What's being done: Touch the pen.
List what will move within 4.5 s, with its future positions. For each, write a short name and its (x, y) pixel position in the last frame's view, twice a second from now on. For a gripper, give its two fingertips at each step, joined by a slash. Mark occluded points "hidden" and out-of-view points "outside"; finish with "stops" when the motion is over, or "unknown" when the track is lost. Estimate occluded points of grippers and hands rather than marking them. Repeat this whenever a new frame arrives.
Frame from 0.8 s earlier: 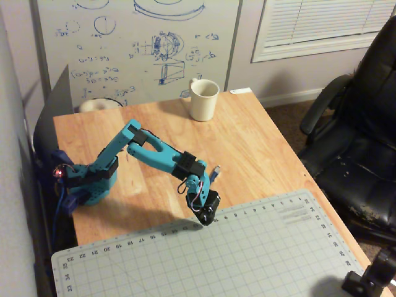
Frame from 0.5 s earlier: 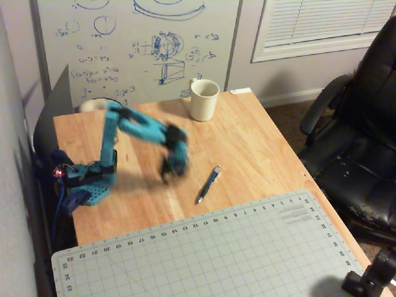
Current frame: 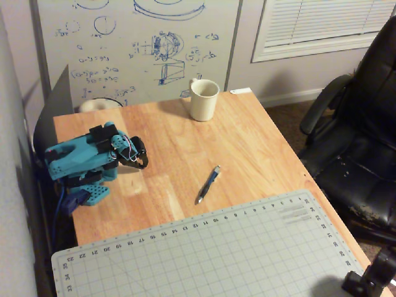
black robot gripper: (144, 168)/(146, 167) (145, 168)/(147, 166) (145, 166)/(148, 165) (165, 160)/(168, 159) (185, 154)/(187, 153) (205, 148)/(207, 147) (215, 174)/(218, 173) (212, 178)/(215, 177) stops

